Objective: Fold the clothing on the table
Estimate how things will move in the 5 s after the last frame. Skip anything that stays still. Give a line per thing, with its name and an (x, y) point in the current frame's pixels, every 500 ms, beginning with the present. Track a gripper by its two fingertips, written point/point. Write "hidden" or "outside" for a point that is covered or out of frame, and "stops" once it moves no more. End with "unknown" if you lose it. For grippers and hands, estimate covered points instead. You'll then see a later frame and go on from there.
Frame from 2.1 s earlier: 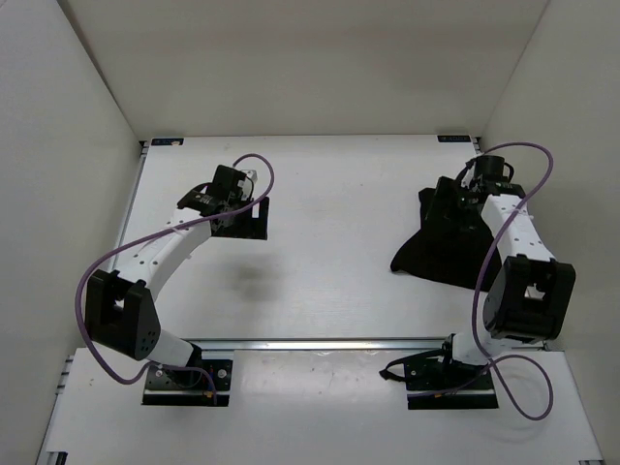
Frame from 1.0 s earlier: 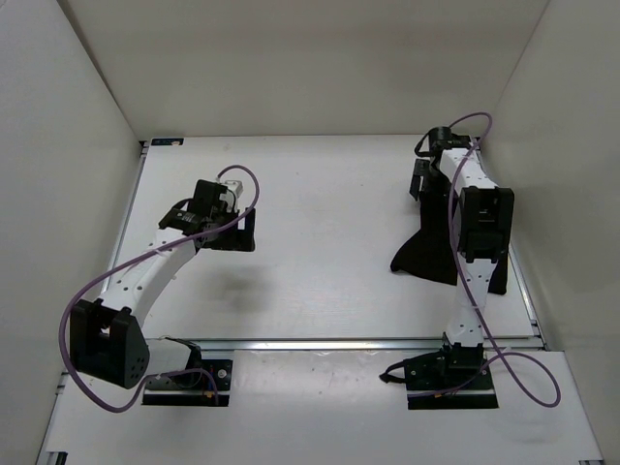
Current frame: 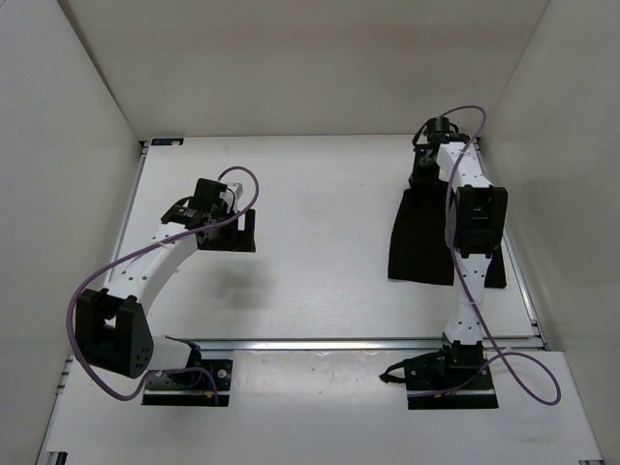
black cloth garment: (444, 238) (410, 259) (376, 282) (334, 216) (354, 167) (402, 261) (406, 273) (401, 276) (380, 264) (354, 247) (329, 232)
robot's left gripper: (223, 246)/(255, 247) (221, 231)/(253, 230) (221, 231)/(252, 228) (224, 233)/(254, 229) (225, 221)/(256, 218) (251, 225)/(279, 223) (308, 236)/(329, 231) (335, 238)/(352, 232) (348, 240)/(350, 240) (316, 226)/(317, 226) (278, 231)/(278, 231)
robot's right gripper: (411, 189)/(411, 189) (342, 113)/(342, 113) (354, 267)/(354, 267) (340, 165)/(340, 165) (363, 197)/(363, 197) (366, 276)/(366, 276) (366, 289)/(366, 289) (357, 296)/(357, 296) (360, 295)/(360, 295) (379, 252)/(379, 252) (340, 247)/(352, 241)

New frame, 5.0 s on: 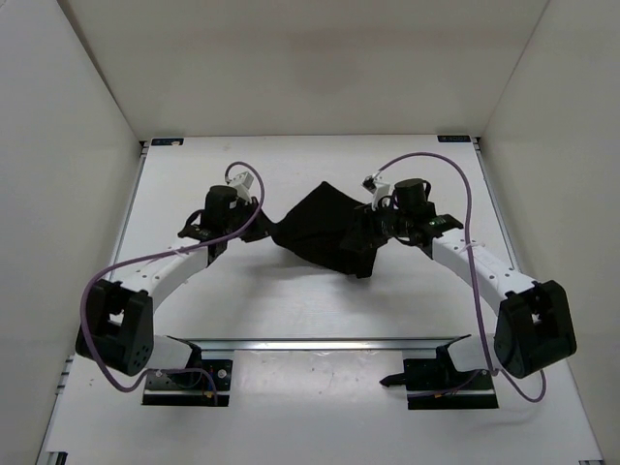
black cloth garment: (329, 231) (325, 242) (321, 247) (319, 249) (318, 249) (318, 250) (318, 250) (318, 250) (314, 247) (309, 239) (310, 238)
robot's left gripper: (278, 229)/(279, 228) (280, 263)/(281, 263) (274, 279)/(275, 279) (271, 275)/(272, 275) (269, 270)/(270, 270) (268, 272)/(269, 272) (269, 274)/(269, 274) (268, 275)/(269, 275) (268, 277)/(268, 277) (266, 274)/(266, 274) (271, 271)/(272, 271)
robot's right gripper: (342, 244)/(352, 240) (355, 273)/(374, 276) (348, 252)/(362, 268) (324, 254)/(336, 273) (320, 254)/(334, 272) (322, 261)/(336, 278) (332, 260)/(343, 278) (341, 255)/(351, 275) (342, 263)/(343, 266) (341, 246)/(341, 246) (344, 286)/(344, 286)

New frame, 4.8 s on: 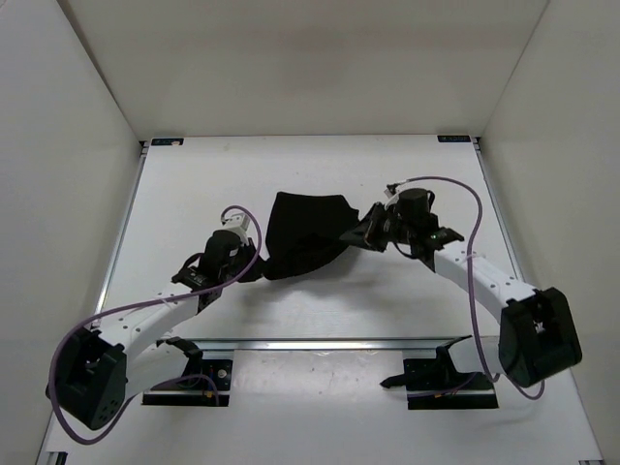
black cloth garment: (306, 232) (317, 249) (324, 260) (323, 259) (321, 251) (319, 252) (324, 166) (323, 167) (314, 238) (320, 228) (324, 238)
robot's left gripper: (268, 266)/(268, 265) (274, 279)/(275, 279) (276, 285)/(277, 285) (277, 287)/(277, 287) (271, 287)/(271, 287) (265, 284)/(265, 284) (278, 147)/(279, 147) (267, 161)/(267, 161) (257, 274)/(258, 274) (266, 225)/(267, 225) (270, 154)/(270, 154)
robot's right gripper: (341, 241)/(341, 241) (371, 299)/(380, 305) (355, 323)/(367, 329) (348, 314)/(357, 320) (367, 306)/(367, 306) (373, 300)/(373, 300) (376, 138)/(376, 138) (384, 166)/(384, 166) (373, 291)/(373, 291) (373, 224)/(373, 224) (390, 159)/(390, 159)

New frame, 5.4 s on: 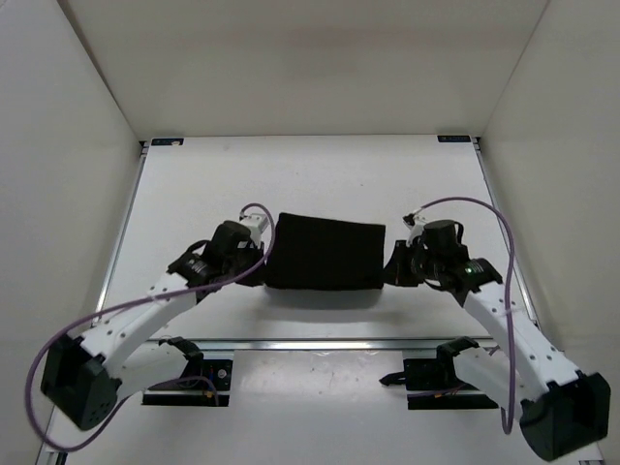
black cloth garment: (325, 254) (327, 264) (331, 251) (335, 237) (324, 232) (319, 232) (319, 232) (318, 233) stops
robot's left gripper: (267, 272)/(268, 272) (274, 251)/(275, 251) (294, 214)/(295, 214) (285, 199)/(311, 200) (287, 197)/(287, 197) (267, 194)/(293, 189) (292, 210)/(294, 210) (288, 240)/(289, 240) (288, 254)/(289, 254) (273, 240)/(280, 239) (263, 238)/(277, 237)
robot's right gripper: (379, 278)/(379, 278) (381, 279)/(381, 279) (389, 249)/(389, 249) (385, 223)/(393, 228) (371, 220)/(371, 220) (347, 221)/(347, 221) (353, 219)/(353, 219) (363, 227)/(363, 227) (357, 226)/(357, 226) (362, 216)/(375, 218) (354, 239)/(369, 241)

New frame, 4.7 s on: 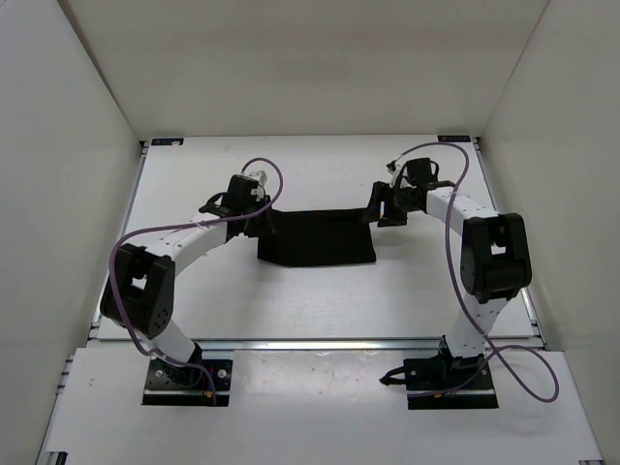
black cloth garment: (317, 237) (317, 237) (317, 237) (319, 234) (318, 229) (309, 232) (305, 233) stops
robot's left gripper: (269, 232)/(279, 231) (258, 242)/(278, 241) (255, 249)/(273, 248) (270, 250)/(272, 250) (288, 251)/(290, 251) (292, 252)/(295, 252) (273, 250)/(290, 245) (269, 230)/(275, 228) (291, 220)/(291, 220) (282, 221)/(283, 221) (266, 203)/(292, 196)
robot's right gripper: (361, 223)/(375, 225) (354, 239)/(369, 241) (360, 240)/(365, 240) (364, 238)/(364, 238) (334, 215)/(334, 215) (299, 232)/(299, 232) (292, 223)/(308, 225) (315, 221)/(315, 221) (297, 251)/(297, 251) (294, 259)/(294, 259) (299, 242)/(311, 242)

